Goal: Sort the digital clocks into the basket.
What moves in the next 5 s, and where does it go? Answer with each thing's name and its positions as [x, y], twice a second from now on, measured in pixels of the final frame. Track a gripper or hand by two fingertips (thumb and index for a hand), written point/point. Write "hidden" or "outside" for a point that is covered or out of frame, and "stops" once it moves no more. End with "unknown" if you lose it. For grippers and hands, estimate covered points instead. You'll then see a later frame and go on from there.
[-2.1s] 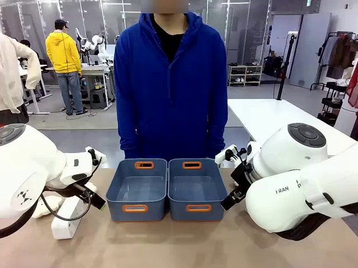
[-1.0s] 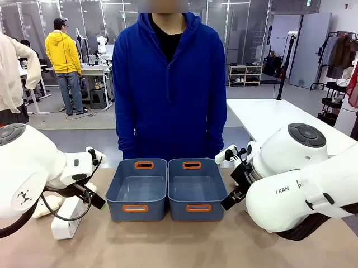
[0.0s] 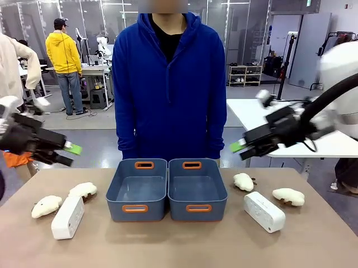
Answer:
white plush sheep: [83, 190] [83, 190] [83, 190] [83, 190] [84, 190] [93, 182] [116, 159] [145, 191] stops
hand on the left: outside outside outside outside [95, 180]/[78, 188] [103, 177]/[92, 190] [124, 156]/[116, 165] [157, 189]/[152, 200] [156, 174]/[149, 183] outside outside
hand on the right: outside outside outside outside [206, 166]/[211, 172] [208, 164]/[212, 170] [210, 165]/[215, 170] [215, 164]/[220, 168] [218, 164]/[222, 167] [211, 159]/[215, 163] [208, 157]/[212, 161]
robot's left gripper: [81, 154]/[73, 163] [5, 137]/[5, 157] outside outside stops
robot's right gripper: [240, 157]/[231, 150] [307, 163]/[305, 143] outside [354, 163]/[352, 140] [354, 162]/[352, 140] [354, 162]/[352, 140] [354, 162]/[352, 140] [354, 163]/[352, 140] [329, 162]/[309, 154] [298, 180]/[277, 190] [287, 196]/[266, 204]

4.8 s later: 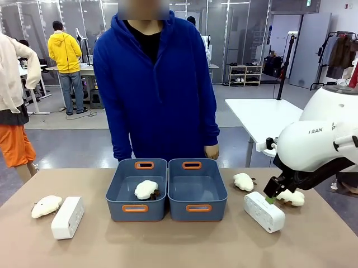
white digital clock: [264, 212] [264, 212] [264, 212] [265, 211] [282, 200] [345, 183] [345, 183] [345, 183] [305, 174] [266, 166] [214, 168]
white plush sheep: [244, 182] [244, 182] [244, 182] [243, 182] [230, 174] [188, 160] [140, 189] [141, 186] [134, 188] [127, 190] [126, 190]
hand on the left: outside outside outside [154, 168]/[149, 174] [153, 166]/[148, 172] [149, 165]/[144, 171] [143, 161]/[139, 167] [136, 166]/[132, 172] outside outside outside
hand on the right: [206, 156]/[211, 160] [210, 158]/[214, 162] [228, 161]/[233, 165] [231, 178]/[243, 184] [223, 168]/[231, 177] [183, 151]/[189, 160] [135, 174]/[131, 187] [149, 142]/[150, 155] outside outside outside
robot's right gripper: [291, 191]/[271, 200] [281, 204]/[260, 211] [271, 215]/[256, 219] [271, 216]/[260, 219] [291, 199]/[280, 200] outside/[348, 188] outside/[347, 188] outside/[348, 188] [357, 191]/[346, 188] [287, 173]/[277, 175] [218, 164]/[210, 171]

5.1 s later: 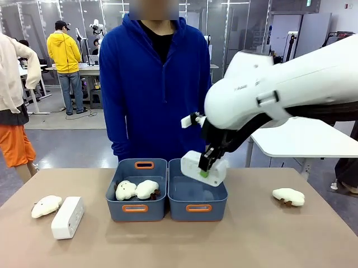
white digital clock: [204, 169] [193, 184] [196, 198] stops
white plush sheep: [47, 206] [47, 206] [47, 206] [47, 206] [47, 206] [47, 206] [47, 206] [47, 206] [56, 203] [75, 196] [100, 189]
hand on the left: outside [142, 166]/[137, 172] [152, 165]/[147, 171] [151, 164]/[147, 171] [144, 165]/[140, 171] [123, 169]/[115, 176] [94, 175]/[82, 183] [65, 181]/[48, 190] [66, 187]/[50, 196] [86, 189]/[74, 197] [108, 184]/[97, 192]
hand on the right: outside outside outside [219, 167]/[224, 172] outside outside outside outside outside [195, 166]/[199, 171] [199, 166]/[204, 172]
robot's right gripper: [212, 168]/[204, 174] [200, 184]/[195, 192] [204, 194]/[197, 207] [207, 182]/[197, 196] [209, 175]/[197, 187] [208, 177]/[196, 189] [205, 173]/[193, 182] [258, 168]/[250, 162] [313, 186]/[308, 169] stops

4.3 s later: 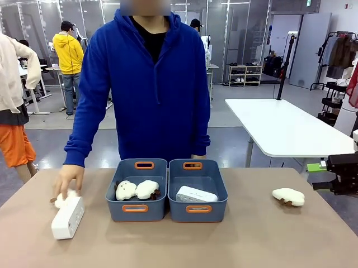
white digital clock: [68, 218] [68, 218] [68, 218] [68, 218] [68, 218] [68, 218] [68, 218] [68, 218] [68, 218] [66, 218] [73, 186]
white plush sheep: [65, 199] [90, 192] [115, 184] [135, 179] [134, 183] stops
hand on the left: [78, 191]/[64, 199] [99, 186]/[88, 194] [121, 181]/[111, 188] [136, 175]/[127, 182] [121, 149]/[115, 152] outside outside outside [167, 162]/[163, 168] [172, 162]/[167, 168] [168, 163]/[164, 169]
hand on the right: [193, 166]/[197, 171] [198, 166]/[202, 172] [202, 166]/[207, 172] [208, 166]/[212, 171] [218, 164]/[222, 167] [213, 161]/[217, 164] [210, 158]/[215, 162] [215, 162]/[220, 166] [225, 166]/[230, 169] [232, 166]/[237, 169] [233, 166]/[238, 169]
robot's left gripper: outside outside outside outside outside [39, 149]/[15, 160] [69, 170]/[44, 173] [78, 194]/[53, 196] [78, 211]/[55, 212] [73, 222]/[57, 223] [82, 202]/[68, 204]

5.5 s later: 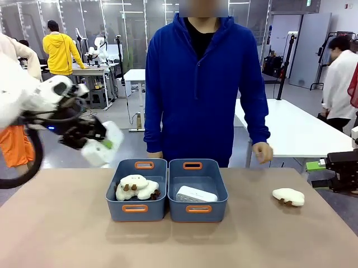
white digital clock: [103, 145] [163, 145] [177, 161] [184, 172] [188, 180] [191, 186] stops
white plush sheep: [289, 197] [289, 197] [286, 196] [277, 188] [264, 175] [253, 162] [236, 150] [179, 146] [144, 162] [133, 177] [134, 174]
hand on the left: [162, 163]/[157, 169] outside outside outside outside outside [144, 164]/[140, 170] [137, 162]/[133, 168] [130, 161]/[126, 166] [126, 161]/[122, 166] [125, 163]/[121, 168]
hand on the right: [257, 158]/[263, 163] [281, 175]/[299, 184] [275, 188]/[292, 198] [267, 185]/[278, 196] [256, 171]/[265, 179] [246, 157]/[255, 160] [227, 145]/[238, 148] [180, 137]/[180, 145] [145, 150]/[140, 158] [130, 164]/[124, 169] [132, 151]/[129, 155]
robot's left gripper: [109, 146]/[98, 150] [170, 147]/[159, 150] [191, 160]/[180, 164] [191, 168]/[178, 173] [191, 162]/[173, 171] [176, 142]/[159, 158] [91, 107]/[87, 137] [2, 108]/[10, 141] outside stops

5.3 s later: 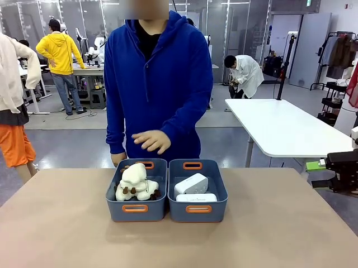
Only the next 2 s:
hand on the left: [125, 164]/[120, 169] outside outside outside [147, 160]/[143, 166]
hand on the right: [132, 136]/[134, 142] [159, 140]/[162, 144] [186, 143]/[189, 147] [214, 147]/[217, 150] [212, 161]/[217, 165]

